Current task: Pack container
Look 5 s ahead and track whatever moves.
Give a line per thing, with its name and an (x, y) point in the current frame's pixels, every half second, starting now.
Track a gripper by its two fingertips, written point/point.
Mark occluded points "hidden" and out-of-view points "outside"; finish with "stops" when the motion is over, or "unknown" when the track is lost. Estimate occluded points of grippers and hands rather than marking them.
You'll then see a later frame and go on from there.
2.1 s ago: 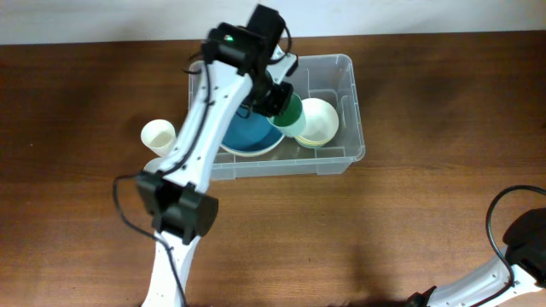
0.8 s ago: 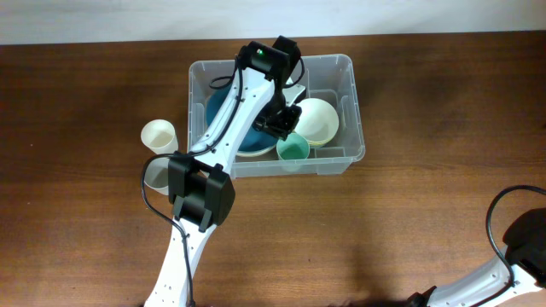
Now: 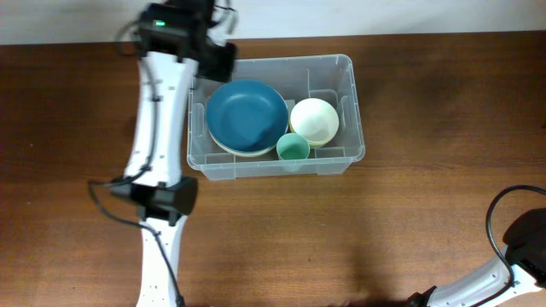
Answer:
cream cup: hidden (160, 138) (160, 138) (160, 138) (137, 120) (115, 102) (155, 98) (237, 104) (283, 124) (295, 141) (294, 145)
robot's left gripper: (210, 68)/(226, 71) (112, 93)/(137, 90) (131, 130)/(152, 125) (142, 149)/(162, 144) (142, 148)/(150, 145) (124, 127)/(124, 127) (83, 75)/(83, 75) (221, 85)/(221, 85) (272, 125)/(272, 126) (279, 128)/(281, 128) (280, 132)/(282, 132)

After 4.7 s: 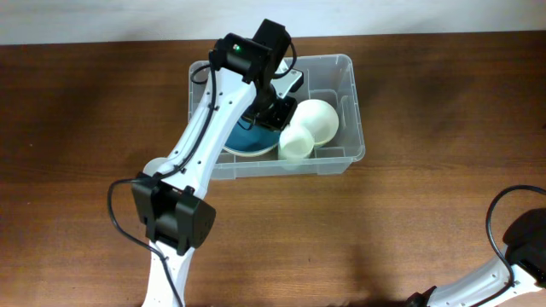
grey cup: (161, 176) (161, 176) (161, 176) (161, 176) (161, 176) (161, 176) (161, 176) (148, 176) (115, 154) (176, 86) (267, 87)
robot's left gripper: (280, 128)/(280, 128) (274, 127)/(286, 131) (186, 78)/(227, 84) (107, 142)/(158, 132) (115, 181)/(159, 164) (121, 194)/(161, 175) (126, 199)/(165, 180) (138, 193)/(142, 190) (73, 161)/(74, 160) (118, 61)/(119, 61) (256, 92)/(257, 92)

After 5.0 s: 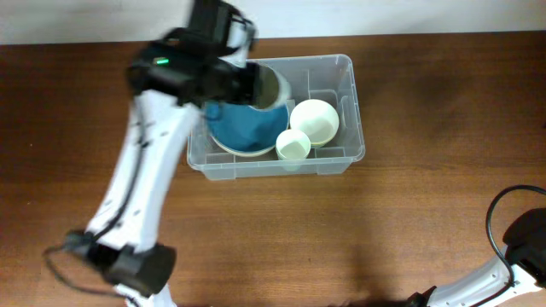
grey cup: (267, 87) (290, 133) (292, 146) stops
robot's left gripper: (256, 92)/(257, 92) (275, 132)/(276, 132) (272, 131)/(279, 132) (228, 101)/(270, 108) (120, 88)/(173, 82) (99, 156)/(157, 143) (118, 224)/(172, 206) (130, 159)/(182, 164) (139, 170)/(189, 180) (137, 183)/(189, 190) (146, 190)/(194, 198)

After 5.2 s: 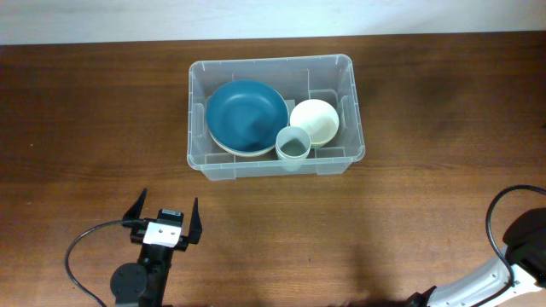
robot's right gripper: (543, 127)/outside (543, 127)/outside (543, 127)/outside outside (497, 77)/(538, 104) (418, 143)/(475, 140) (404, 172)/(459, 168) (388, 181)/(438, 174) (383, 189)/(429, 183) stops

